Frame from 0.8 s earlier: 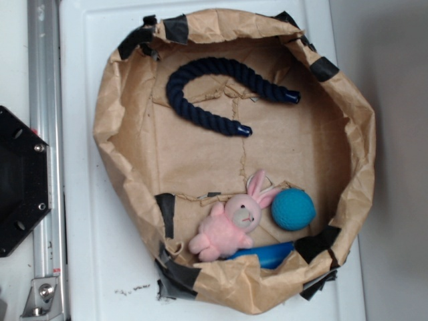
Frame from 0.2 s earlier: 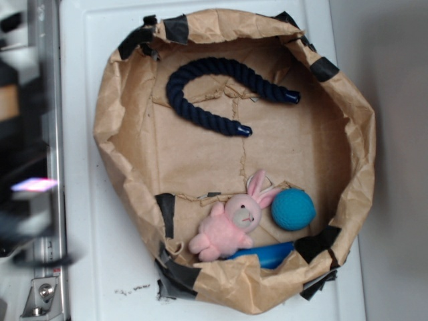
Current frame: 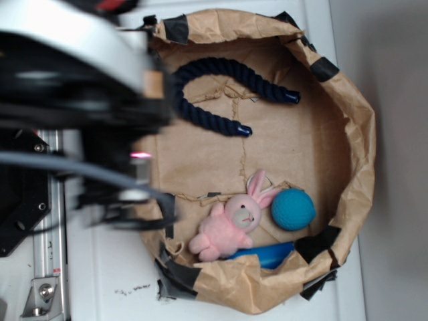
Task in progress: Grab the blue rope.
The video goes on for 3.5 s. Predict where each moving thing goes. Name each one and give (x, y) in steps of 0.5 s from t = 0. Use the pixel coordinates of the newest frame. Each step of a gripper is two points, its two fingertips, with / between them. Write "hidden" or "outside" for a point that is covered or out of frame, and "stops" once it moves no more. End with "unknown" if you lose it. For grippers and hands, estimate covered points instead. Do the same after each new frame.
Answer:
dark blue rope: (221, 93) hidden hidden hidden (221, 93) (216, 99) (211, 105) (206, 111)
black robot gripper: (119, 138)/(127, 78) (186, 128)/(196, 69) (230, 118)/(242, 65) (240, 107)/(252, 67) (250, 96)/(261, 68) (245, 101)/(254, 77) (240, 105)/(247, 85) (235, 110)/(240, 93)

